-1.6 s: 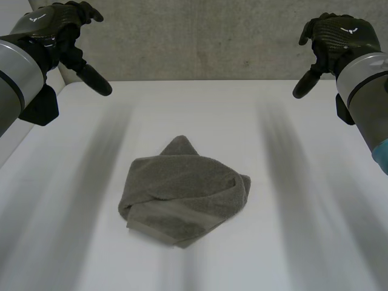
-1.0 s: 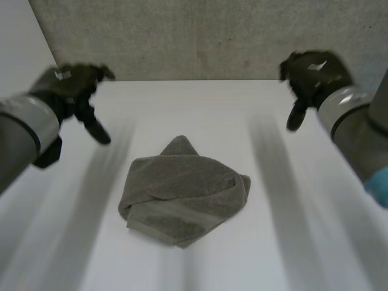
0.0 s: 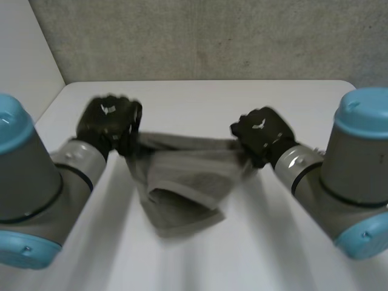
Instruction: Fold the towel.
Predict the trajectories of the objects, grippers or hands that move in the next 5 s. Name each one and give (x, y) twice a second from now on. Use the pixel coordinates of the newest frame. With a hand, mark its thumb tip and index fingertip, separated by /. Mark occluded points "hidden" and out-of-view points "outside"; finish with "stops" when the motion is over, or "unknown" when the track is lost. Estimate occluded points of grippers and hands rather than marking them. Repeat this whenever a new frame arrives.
grey towel: (187, 176) (195, 179) (203, 182) (203, 181) (203, 178) stops
left robot hand: (127, 153)/(136, 136) (119, 168)/(131, 143) (110, 183)/(125, 149) (134, 248)/(153, 200) (132, 231)/(144, 189) (125, 216)/(138, 185) (120, 206)/(133, 183) (122, 218)/(136, 191) (124, 231)/(141, 201) (127, 230)/(145, 201) (131, 229)/(148, 201)
right robot hand: (257, 165)/(238, 140) (266, 192)/(244, 162) (276, 218)/(250, 184) (280, 261)/(250, 215) (271, 247)/(244, 202) (275, 231)/(250, 196) (277, 220)/(254, 192) (274, 219)/(255, 188) (289, 199)/(276, 174) (288, 202)/(275, 177) (288, 205)/(274, 180)

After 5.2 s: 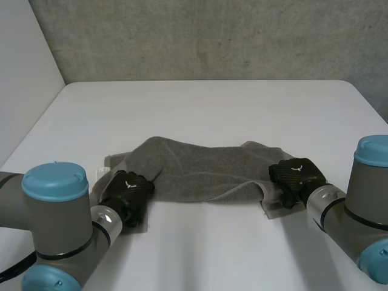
grey towel: (205, 178) (206, 178) (206, 178) (207, 178) (211, 165) (209, 152) (205, 139) (204, 136) (208, 155) (207, 158) (206, 160)
left robot hand: (132, 225)/(149, 198) (134, 231)/(153, 198) (135, 236)/(156, 199) (137, 224)/(155, 193) (122, 184)/(136, 160) (110, 157)/(122, 135) (99, 135)/(110, 114) (94, 133)/(105, 113) (102, 166)/(111, 145) (106, 176)/(117, 147) (106, 201)/(133, 159)
right robot hand: (288, 206)/(274, 181) (289, 208)/(274, 183) (289, 210)/(274, 185) (289, 211)/(274, 185) (302, 169)/(287, 144) (302, 149)/(286, 125) (298, 137)/(280, 115) (294, 138)/(273, 118) (297, 182)/(276, 149) (288, 198)/(276, 160) (281, 192)/(270, 169)

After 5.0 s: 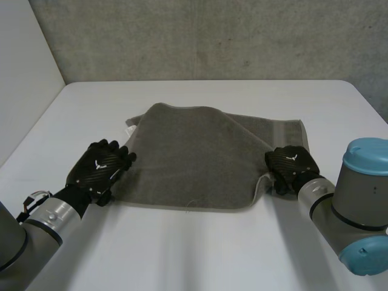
grey towel: (206, 160) (207, 158) (207, 158) (207, 141) (214, 137) (198, 82) (192, 105) (197, 145) stops
left robot hand: (106, 201)/(133, 159) (105, 210)/(132, 172) (100, 207)/(122, 176) (75, 158)/(89, 130) (75, 122)/(84, 100) (73, 87)/(76, 67) (78, 128)/(82, 103) (81, 164)/(88, 136) (76, 160)/(81, 132) (67, 154)/(72, 127) (65, 153)/(70, 125)
right robot hand: (281, 192)/(270, 169) (292, 179)/(286, 157) (295, 179)/(289, 158) (312, 145)/(302, 121) (316, 105)/(297, 83) (304, 70)/(282, 44) (289, 129)/(267, 106) (285, 185)/(268, 160) (281, 193)/(272, 160) (272, 189)/(265, 156) (278, 186)/(269, 161)

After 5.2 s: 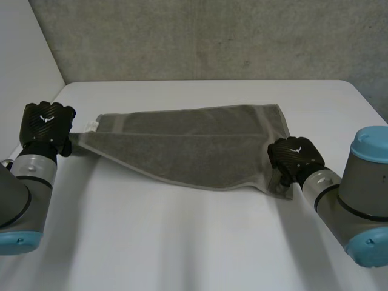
grey towel: (194, 145) (194, 145) (191, 143) (197, 133) (218, 156) (211, 169) (206, 158) (206, 160) (232, 163) (249, 167) (231, 170)
left robot hand: (66, 154)/(71, 126) (68, 156)/(73, 128) (67, 156)/(71, 128) (60, 142)/(65, 116) (63, 176)/(75, 149) (99, 168)/(109, 145) (109, 149)/(115, 128) (98, 150)/(99, 93) (102, 163)/(102, 104) (104, 173)/(104, 113) (104, 173)/(104, 113)
right robot hand: (284, 184)/(273, 165) (252, 196)/(244, 170) (266, 178)/(259, 154) (303, 145)/(294, 125) (361, 149)/(343, 129) (310, 150)/(291, 133) (292, 130)/(276, 112) (296, 145)/(281, 109) (340, 154)/(328, 126) (345, 154)/(333, 132) (241, 145)/(221, 111)

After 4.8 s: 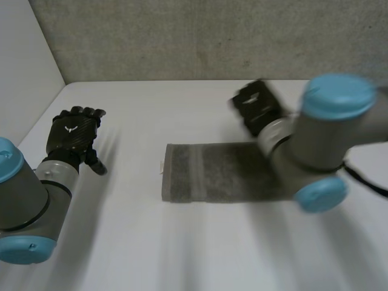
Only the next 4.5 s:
grey towel: (235, 170) (224, 170) (224, 170) (224, 170) (224, 169) (224, 170) (217, 171) (198, 174) stops
left robot hand: (104, 173)/(104, 113) (104, 173)/(104, 114) (106, 175)/(106, 115) (130, 175)/(128, 121) (154, 175)/(151, 127) (160, 177)/(155, 130) (144, 176)/(135, 122) (136, 160)/(124, 103) (164, 174)/(159, 116) (169, 186)/(167, 128)
right robot hand: (253, 133)/(235, 106) (221, 162)/(199, 118) (296, 201)/(279, 174) (292, 204)/(276, 177) (289, 207)/(272, 180) (289, 194)/(272, 167) (263, 182)/(244, 157) (197, 197)/(176, 166) (232, 178)/(217, 136) (232, 184)/(219, 144)

